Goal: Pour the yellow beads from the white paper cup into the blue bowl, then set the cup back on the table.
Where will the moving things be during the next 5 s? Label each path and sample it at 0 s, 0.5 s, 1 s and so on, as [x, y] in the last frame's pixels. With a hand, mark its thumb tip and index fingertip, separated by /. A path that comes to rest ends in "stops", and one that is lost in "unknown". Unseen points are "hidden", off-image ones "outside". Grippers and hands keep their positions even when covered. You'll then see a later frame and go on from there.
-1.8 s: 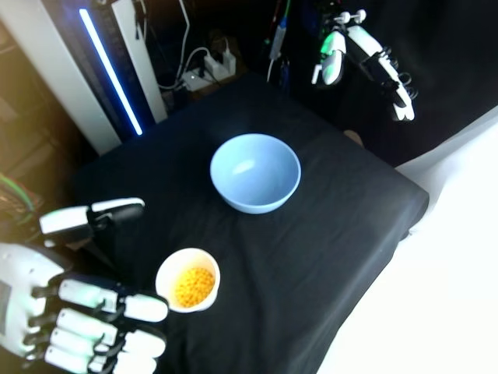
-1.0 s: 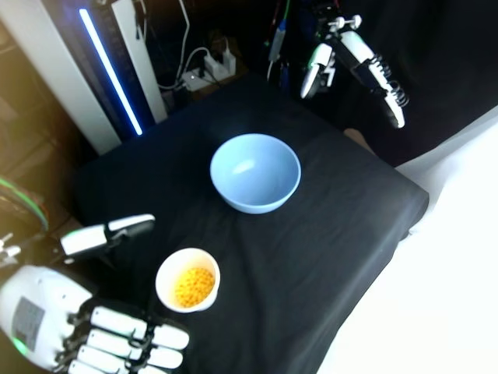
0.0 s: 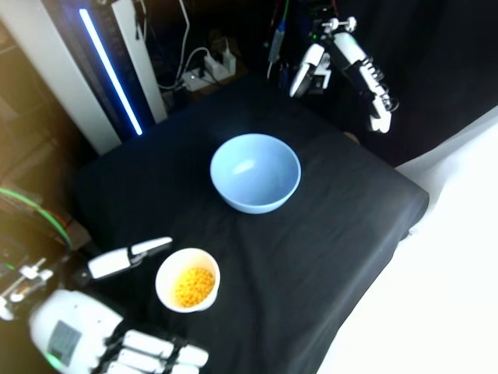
white paper cup: [188, 280] [188, 280] [188, 279] [194, 271] [200, 263] [197, 259] [192, 255] [191, 247] [197, 220] [213, 185] [230, 178]
yellow beads: [194, 287] [194, 287] [194, 285] [197, 278] [199, 272] hidden hidden hidden hidden hidden hidden
left robot hand: [171, 242]/[207, 358] [188, 237]/[235, 340] [190, 239]/[237, 330] [197, 232]/[241, 316] [205, 225]/[246, 303] [203, 225]/[239, 289] [199, 226]/[228, 276] [196, 217]/[226, 264] [199, 195]/[235, 231] [207, 172]/[255, 191] [216, 169]/[267, 182]
right robot hand: [292, 96]/[384, 131] [293, 98]/[381, 134] [292, 101]/[387, 133] [291, 103]/[382, 135] [290, 104]/[378, 138] [290, 105]/[379, 137] [290, 105]/[382, 136] [290, 106]/[382, 136] [290, 106]/[382, 137] [290, 105]/[378, 138] [288, 106]/[372, 140]

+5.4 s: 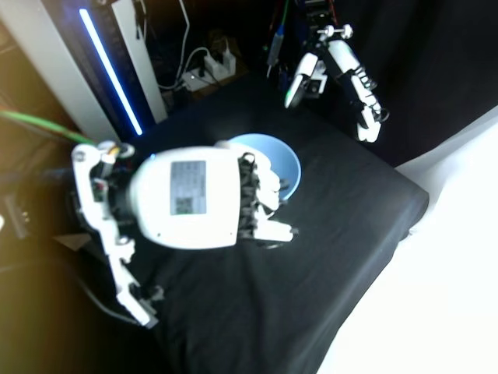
white paper cup: [241, 173] [246, 173] [251, 171] [253, 168] [230, 190] [201, 218] [184, 243] [174, 266] [178, 270] [180, 275] [180, 281]
yellow beads: hidden hidden [259, 180] hidden hidden [254, 189] stops
left robot hand: [223, 167]/[272, 175] [228, 166]/[274, 169] [232, 164]/[275, 164] [235, 161]/[277, 161] [219, 176]/[266, 190] [199, 196]/[252, 228] [186, 215]/[240, 257] [178, 232]/[230, 280] [184, 237]/[228, 282] [190, 238]/[230, 293] [197, 238]/[232, 305]

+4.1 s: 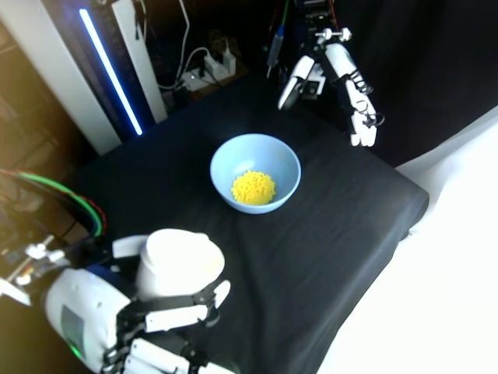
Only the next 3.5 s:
white paper cup: [179, 271] [180, 276] [181, 282] [181, 287] [187, 285] [193, 284] stops
left robot hand: [185, 238]/[228, 283] [192, 238]/[230, 295] [198, 238]/[232, 308] [205, 238]/[234, 320] [194, 230]/[231, 332] [183, 222]/[228, 343] [148, 180]/[199, 298] [107, 127]/[163, 231]
right robot hand: [280, 108]/[369, 145] [280, 108]/[368, 145] [280, 108]/[368, 146] [279, 108]/[367, 146] [282, 107]/[370, 145] [284, 106]/[372, 144] [295, 70]/[395, 96] [310, 21]/[426, 32]

